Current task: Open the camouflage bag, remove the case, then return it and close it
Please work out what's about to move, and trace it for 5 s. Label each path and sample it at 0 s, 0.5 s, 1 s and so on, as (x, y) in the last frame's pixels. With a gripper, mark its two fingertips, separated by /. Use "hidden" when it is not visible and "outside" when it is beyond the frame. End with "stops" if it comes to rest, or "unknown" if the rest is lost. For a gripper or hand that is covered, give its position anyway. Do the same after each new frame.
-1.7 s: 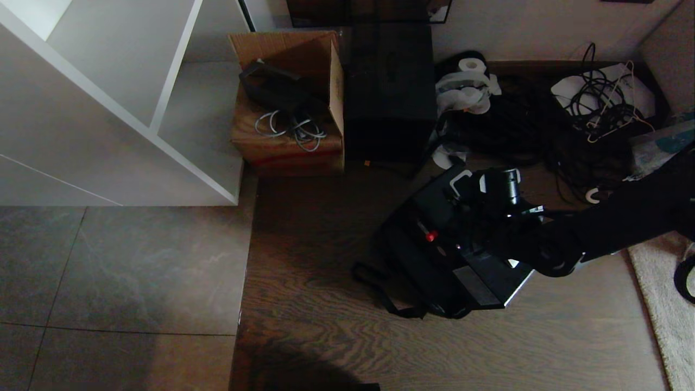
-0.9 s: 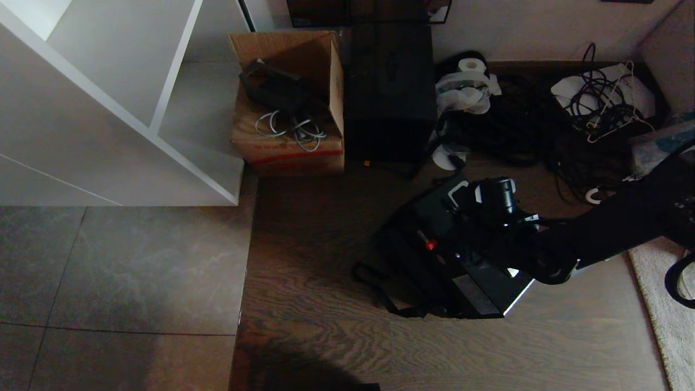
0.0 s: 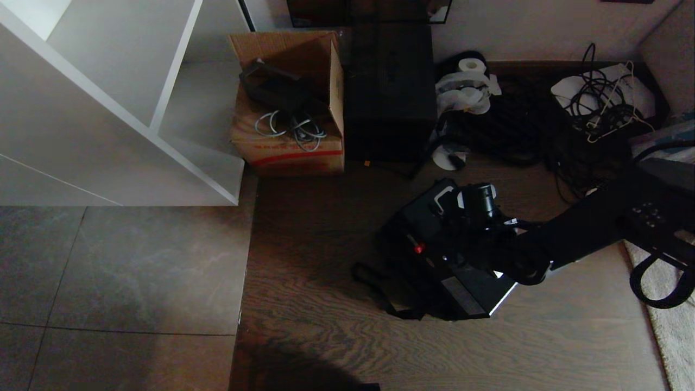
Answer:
black case with handle: (456, 250) (454, 250) (449, 252) (445, 256) (442, 259) (440, 260) stops
robot's right gripper: (478, 221)/(482, 218) (478, 224)/(482, 221) (472, 226)/(476, 223) (463, 232)/(466, 229) (459, 237)/(462, 234) (456, 241)/(459, 238) (455, 243)/(458, 240) (449, 261)/(467, 245) (439, 267)/(466, 242) (434, 282)/(444, 272) (419, 304)/(419, 303)

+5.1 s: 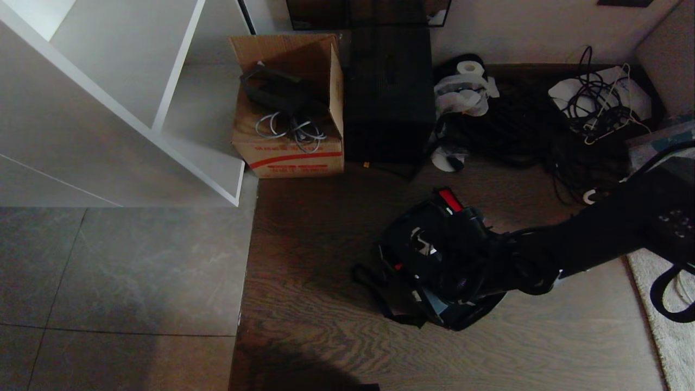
robot's right gripper: (416, 299)/(417, 299) (411, 294)/(412, 293) (408, 291)/(416, 287) (398, 296)/(420, 283) (396, 311)/(422, 296) (391, 311)/(419, 295) (388, 306)/(416, 289) (383, 298)/(412, 280) (384, 294)/(414, 277) (393, 289)/(407, 281) (400, 288)/(401, 287)

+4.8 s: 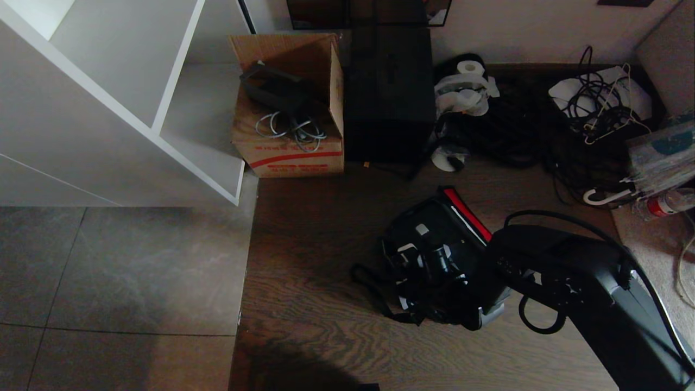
black case with handle: (442, 258) (449, 252) (455, 249) (451, 253) (444, 260) (439, 261) (435, 263) stops
camouflage bag with red lining: (443, 256) (451, 252) (458, 250) (454, 253) (445, 258) (441, 260) (437, 262) stops
robot's right gripper: (400, 289)/(401, 288) (404, 282)/(405, 281) (416, 274)/(417, 274) (413, 288)/(414, 287) (409, 282)/(410, 282) (407, 276)/(408, 275) (405, 281)/(417, 272) (402, 276)/(427, 262) (437, 263)/(466, 253) (496, 272)/(535, 275) (529, 276)/(544, 279)

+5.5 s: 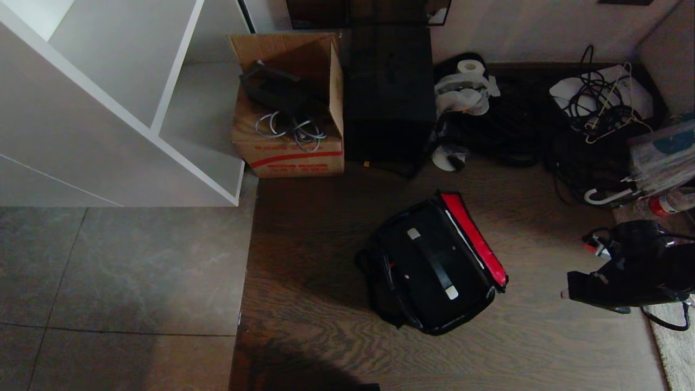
robot's right gripper: (565, 299)/(566, 299) (544, 288)/(545, 289) (548, 290)/(549, 290) (537, 289)/(537, 290) (519, 286)/(527, 296) (502, 275)/(519, 298) (496, 263)/(512, 294) (492, 259)/(508, 293) (494, 261)/(507, 290) (499, 275)/(500, 276) (506, 275)/(506, 276)

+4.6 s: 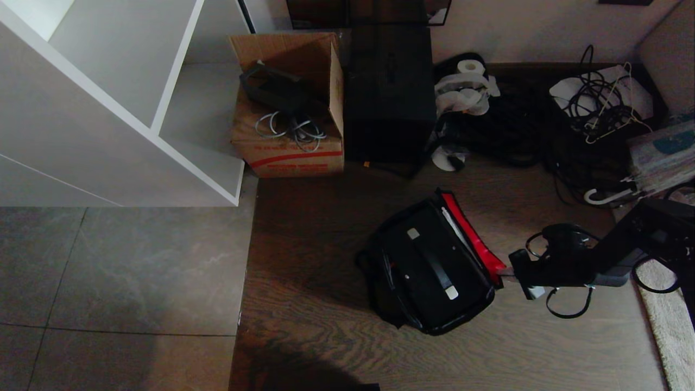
black case with handle: (432, 264) (432, 264) (432, 264) (432, 264) (432, 264) (432, 264) (433, 261) (435, 256) (439, 247) (442, 242) (444, 240)
camouflage bag with red lining: (434, 263) (437, 263) (435, 263) (434, 263) (434, 263) (434, 263) (435, 260) (436, 255) (440, 245) (443, 238) (445, 236)
robot's right gripper: (500, 276)/(501, 276) (510, 275)/(510, 276) (521, 281)/(522, 281) (521, 278)/(522, 279) (546, 294)/(546, 295) (541, 285)/(542, 285) (545, 285)/(545, 285) stops

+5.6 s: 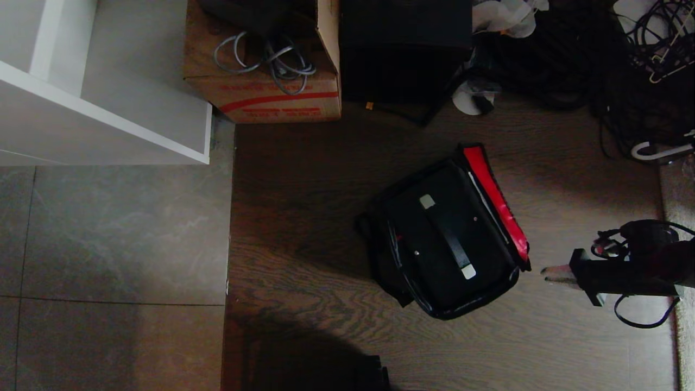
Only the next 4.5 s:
robot's right gripper: (545, 278)/(549, 283) (538, 261)/(551, 287) (532, 238)/(538, 273) (521, 236)/(528, 274) (515, 224)/(520, 260) (516, 231)/(519, 251) (520, 240)/(520, 241) (534, 239)/(534, 240) (539, 239)/(540, 240) (528, 230)/(528, 230)

